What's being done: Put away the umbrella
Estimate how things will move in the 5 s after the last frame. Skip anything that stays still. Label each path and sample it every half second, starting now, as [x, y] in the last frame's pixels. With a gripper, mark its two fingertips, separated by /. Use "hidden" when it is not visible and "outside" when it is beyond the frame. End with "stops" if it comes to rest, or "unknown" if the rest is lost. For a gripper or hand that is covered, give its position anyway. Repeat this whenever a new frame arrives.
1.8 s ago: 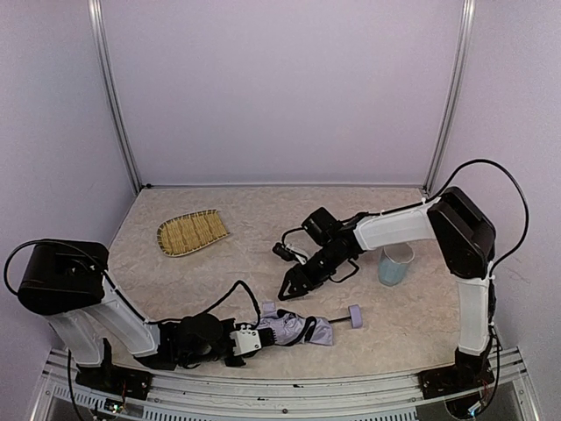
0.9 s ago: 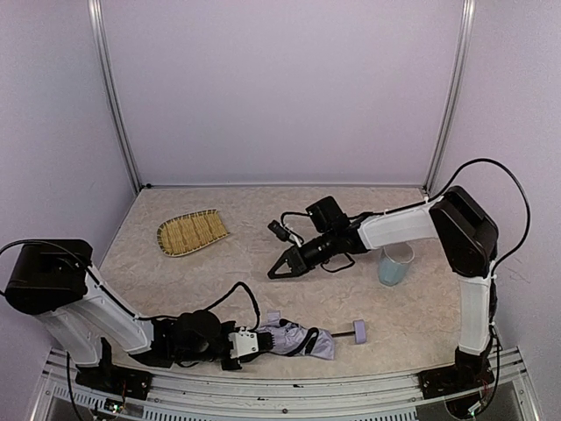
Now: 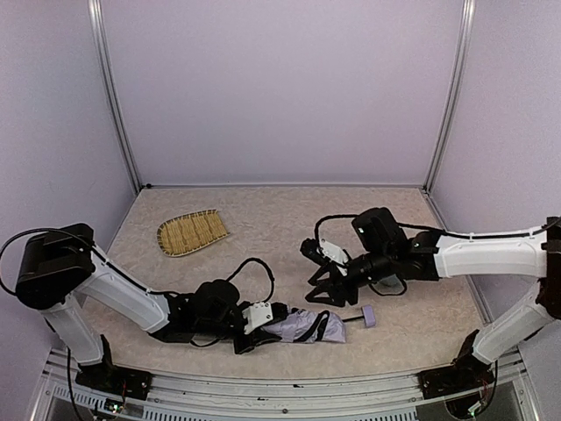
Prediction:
lavender folding umbrella: [307, 326] [307, 323] [307, 320] [305, 277] [287, 201] [283, 198] [294, 190] [302, 198] [297, 266] [294, 321] [296, 330]
robot's left gripper: [276, 326]/[278, 337] [278, 324]/[280, 334] [275, 319]/[277, 331] [224, 230]/[246, 269] [244, 245]/[256, 274] [285, 243]/[297, 272] [287, 255]/[287, 255] [257, 250]/[257, 250] [271, 247]/[271, 247] [277, 290]/[277, 290] [273, 301]/[273, 301]
robot's right gripper: [307, 299]/[310, 284] [315, 344]/[312, 306] [306, 326]/[305, 317] [307, 294]/[308, 284] [293, 205]/[295, 193] [289, 209]/[290, 197] [293, 207]/[295, 195] [313, 207]/[314, 197] [303, 277]/[299, 264] [300, 332]/[298, 322] [301, 340]/[298, 330]

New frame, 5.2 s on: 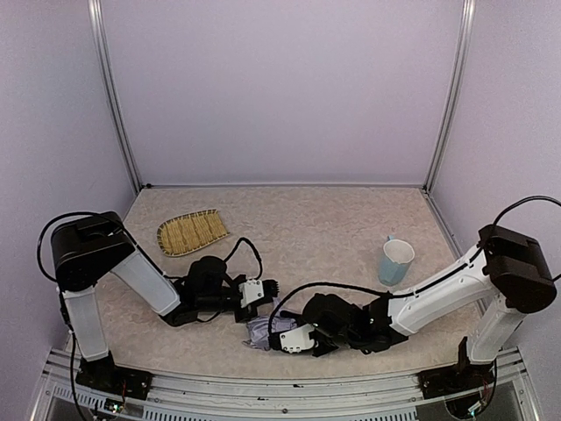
lavender folding umbrella: [296, 330] [300, 322] [297, 325] [293, 333] [295, 342] [295, 343] [296, 343] [303, 340] [309, 337] [299, 306] [285, 247]
robot's left gripper: [275, 295]/[275, 295] [268, 270]/[272, 280] [250, 256]/[265, 277] [248, 317]/[256, 347] [262, 320]/[265, 352] [261, 327]/[262, 363] [264, 327]/[265, 359] [280, 337]/[279, 351] [283, 332]/[283, 344] [265, 310]/[269, 322] [249, 247]/[258, 258]
robot's right gripper: [301, 335]/[299, 326] [304, 330]/[303, 321] [301, 334]/[299, 324] [295, 347]/[293, 338] [301, 359]/[299, 353] [300, 359]/[299, 354] [300, 359]/[299, 353] [312, 355]/[311, 350] [316, 352]/[315, 340] [319, 327]/[325, 296] [331, 246]/[346, 211]

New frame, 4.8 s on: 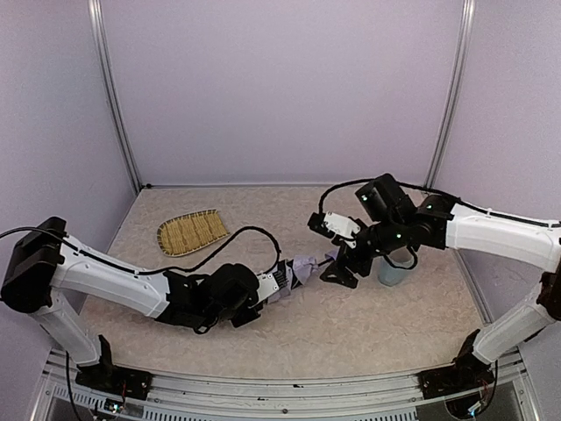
lavender folding umbrella: [288, 278] [283, 216] [281, 175] [282, 170] [282, 170] [270, 162] [288, 176] [308, 223] [321, 297] [320, 319] [317, 331]
robot's left gripper: [254, 287]/[260, 298] [243, 215]/[253, 227] [241, 198]/[251, 211] [242, 193]/[253, 206] [242, 193]/[253, 206] [238, 190]/[249, 202] [247, 191]/[257, 203] [272, 241]/[273, 258] [285, 293]/[282, 310] [281, 311]/[277, 328] [278, 317]/[273, 334]
robot's right gripper: [322, 278]/[334, 244] [324, 252]/[333, 220] [288, 256]/[290, 230] [272, 258]/[270, 245] [270, 251]/[269, 241] [272, 247]/[272, 247] [292, 260]/[292, 259] [293, 214]/[293, 213] [284, 255]/[284, 255] [271, 291]/[271, 290] [269, 312]/[268, 312]

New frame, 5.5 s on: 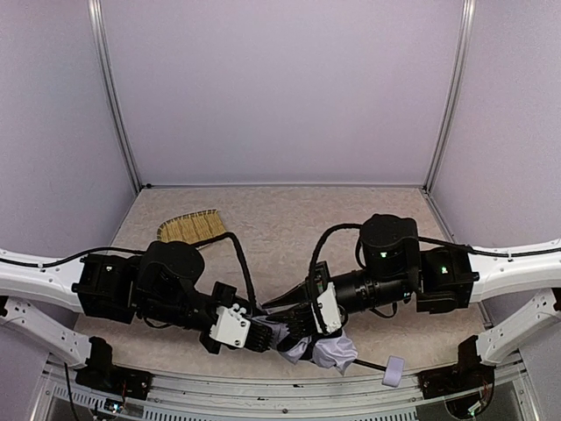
lavender folding umbrella: [314, 342] [300, 318] [293, 303] [289, 297] [284, 303] [289, 316] [300, 327] [300, 327] [308, 326] [301, 319] [261, 189]
robot's left gripper: [273, 318]/[268, 335] [261, 302]/[259, 317] [253, 279]/[253, 292] [252, 280]/[253, 293] [244, 283]/[245, 296] [265, 312]/[262, 324] [268, 302]/[270, 347] [180, 222]/[213, 237] [181, 233]/[213, 248] [182, 233]/[213, 249] [166, 226]/[199, 238]
robot's right gripper: [267, 319]/[264, 309] [286, 316]/[284, 303] [287, 283]/[286, 253] [264, 305]/[260, 285] [281, 307]/[280, 279] [290, 258]/[299, 219] [292, 294]/[301, 262] [267, 340]/[285, 303] [285, 338]/[298, 309] [290, 324]/[296, 309] [252, 229]/[261, 217]

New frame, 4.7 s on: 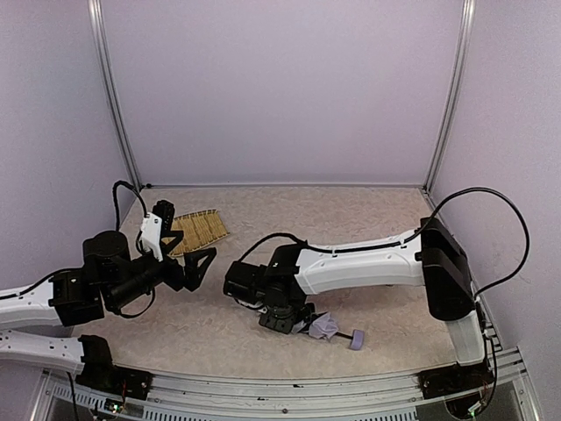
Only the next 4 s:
lavender folding umbrella: [298, 316] [239, 116] [241, 223] [245, 264] [242, 171] [270, 222] [306, 246] [300, 265] [300, 267]
robot's left gripper: [183, 234]/[214, 250] [156, 219]/[190, 227] [149, 213]/[185, 218] [153, 214]/[187, 220] [159, 218]/[193, 225] [176, 230]/[209, 240] [183, 236]/[215, 248] stops
robot's right gripper: [280, 320]/[286, 305] [229, 138]/[240, 126] [232, 193]/[240, 177] [240, 291]/[244, 279] [236, 168]/[244, 156] [264, 233]/[272, 227] [306, 258]/[316, 250] [284, 279]/[310, 255] [339, 168]/[362, 161]

